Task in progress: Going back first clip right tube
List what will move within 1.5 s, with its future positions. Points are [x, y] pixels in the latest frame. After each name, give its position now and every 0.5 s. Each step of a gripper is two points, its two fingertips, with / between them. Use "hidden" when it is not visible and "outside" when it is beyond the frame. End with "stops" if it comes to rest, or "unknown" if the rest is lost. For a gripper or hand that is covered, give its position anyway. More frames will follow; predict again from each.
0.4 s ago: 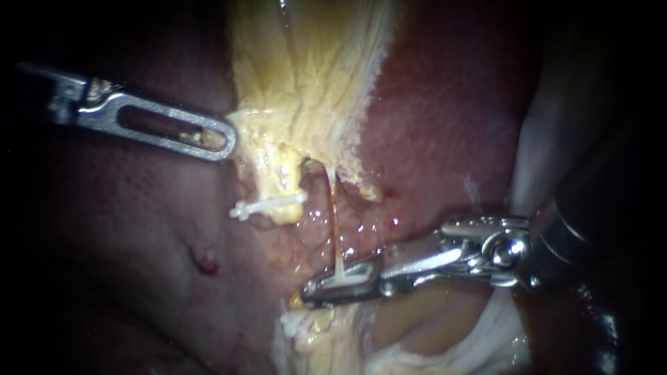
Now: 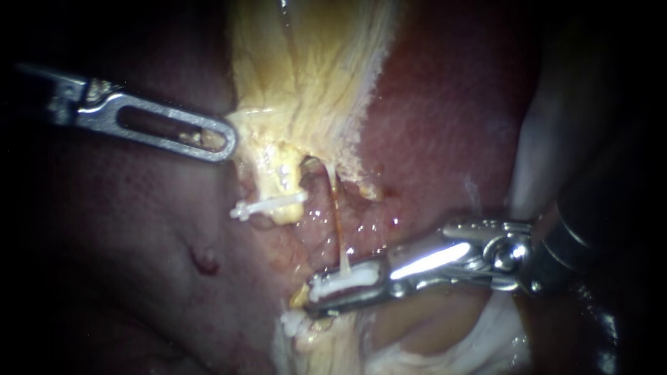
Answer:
white surgical clip: [344, 281] [336, 270] stops
right gripper: [310, 281]/[307, 310] [304, 248]/[301, 303] [349, 221]/[353, 282] [404, 176]/[410, 240]

